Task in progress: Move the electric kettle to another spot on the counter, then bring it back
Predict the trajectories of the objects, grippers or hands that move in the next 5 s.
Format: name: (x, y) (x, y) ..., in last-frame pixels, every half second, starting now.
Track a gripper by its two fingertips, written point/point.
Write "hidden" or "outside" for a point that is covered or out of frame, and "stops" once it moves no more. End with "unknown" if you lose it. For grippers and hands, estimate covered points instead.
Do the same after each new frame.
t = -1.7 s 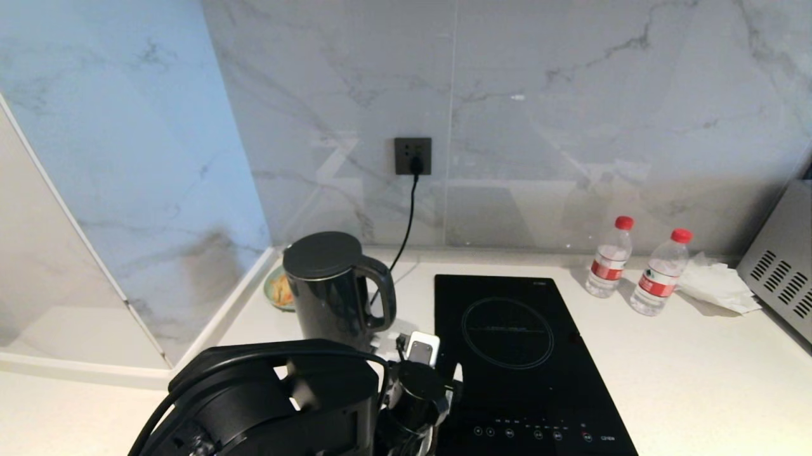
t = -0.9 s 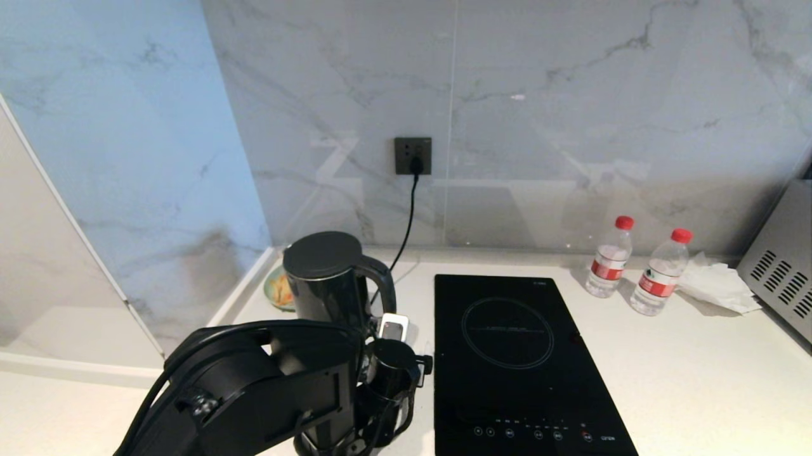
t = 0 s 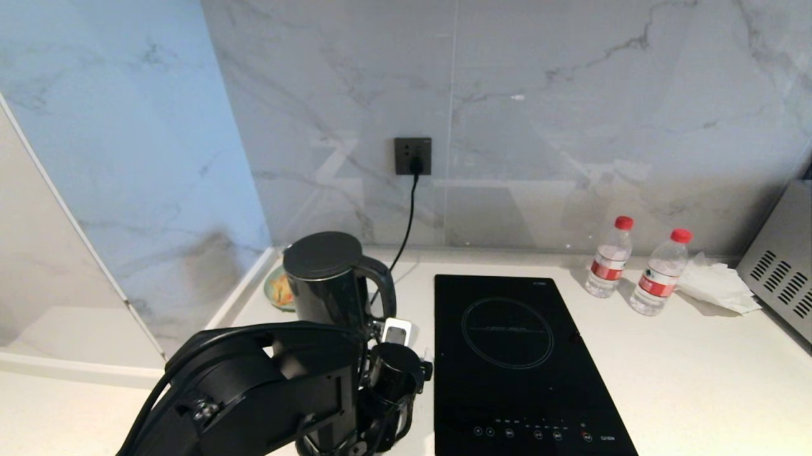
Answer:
robot's left gripper: (374, 340)/(425, 348) (379, 352)/(432, 362) (379, 357)/(432, 369) (382, 352)/(435, 363) (381, 350)/(434, 359) (387, 338)/(440, 346) (385, 335)/(438, 344) (380, 338)/(431, 347) (376, 336)/(427, 344) (381, 328)/(434, 335) (375, 347)/(429, 358)

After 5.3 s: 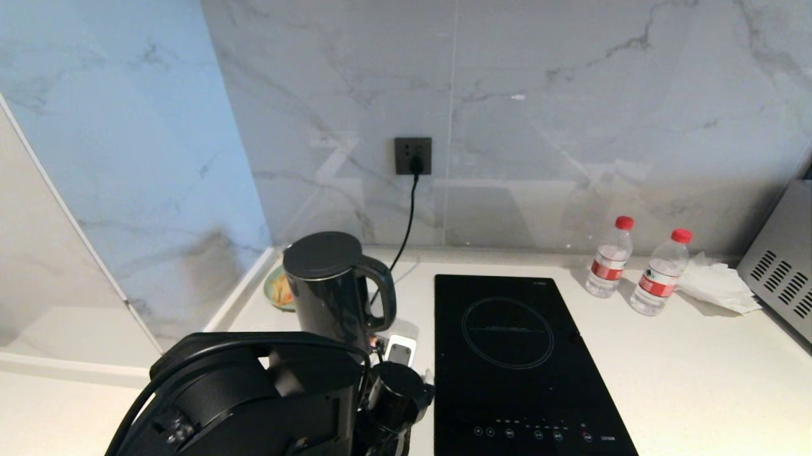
robot's left gripper: (375, 353)/(428, 367) (386, 360)/(438, 380) (387, 352)/(437, 370) (384, 351)/(434, 369) (377, 350)/(426, 367) (372, 343)/(421, 358) (374, 345)/(424, 359) (375, 345)/(426, 358) (378, 345)/(429, 359) (380, 339)/(431, 351) (376, 347)/(427, 360)

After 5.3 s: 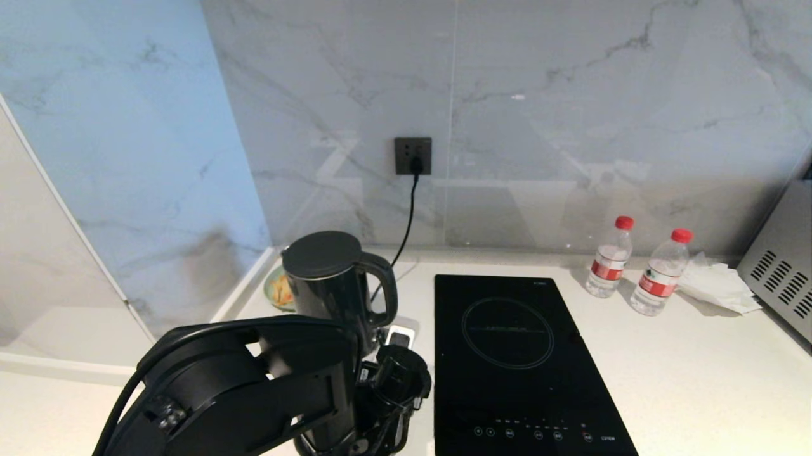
robot's left gripper: (374, 353)/(425, 366) (374, 358)/(429, 370) (375, 355)/(431, 357) (372, 352)/(431, 352) (381, 345)/(440, 347) (386, 334)/(444, 335) (389, 336)/(448, 337) (392, 314)/(451, 316) (392, 298)/(451, 300) (375, 288)/(432, 287) (371, 284)/(429, 284)

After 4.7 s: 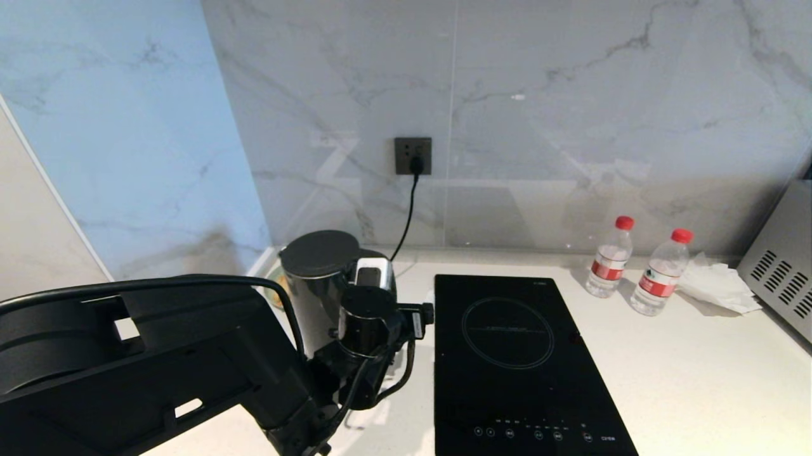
robot's left gripper: (374, 287)/(431, 287) (372, 282)/(428, 282) (375, 272)/(431, 272) (378, 263)/(433, 262) (381, 260)/(435, 258) (378, 258)/(431, 255) (375, 256)/(427, 254) (372, 254)/(425, 252) (369, 257)/(422, 254) (382, 255)/(409, 254) (389, 255)/(401, 255)

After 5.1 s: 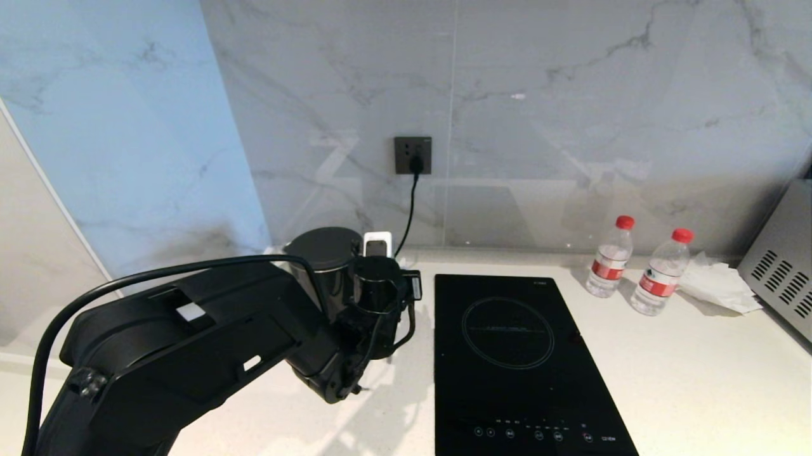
black electric kettle: (335, 294) (335, 290) (333, 286) (329, 277) (317, 270) (297, 272) (272, 281) (248, 301) (234, 324) (228, 341) (225, 347)
robot's left gripper: (389, 255)/(401, 255) (387, 246)/(399, 245) (385, 241)/(397, 240) (382, 229)/(395, 228) (371, 220)/(384, 219) (355, 223)/(368, 221) (331, 228)/(345, 227) (306, 241)/(319, 239) (290, 261)/(304, 259) (284, 286)/(299, 284) (281, 302)/(295, 300)

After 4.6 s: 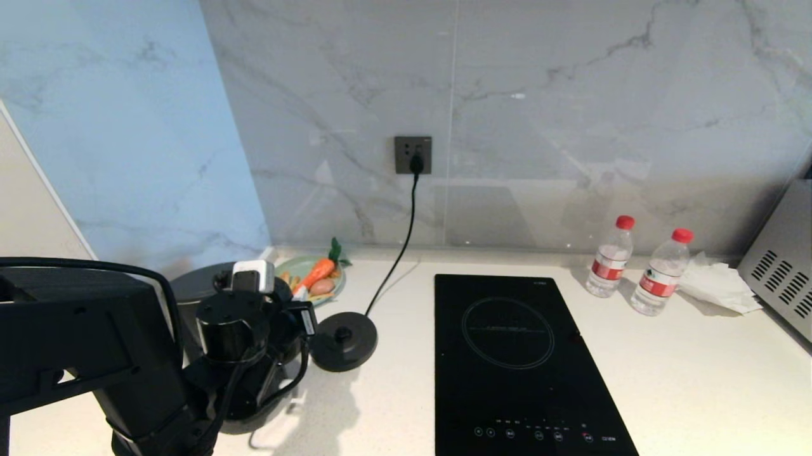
black electric kettle: (227, 345) (225, 348) (222, 352) (222, 352) (216, 354) (211, 355) (203, 355) (192, 355) (190, 355) (206, 338) (214, 327)
robot's left gripper: (284, 287)/(298, 286) (280, 307)/(293, 305) (278, 315)/(291, 313) (270, 313)/(302, 309) (253, 331)/(304, 325) (249, 333)/(307, 325) (244, 345)/(303, 335) (223, 350)/(280, 338) (219, 352)/(277, 339) (228, 338)/(286, 329) (230, 339)/(288, 331)

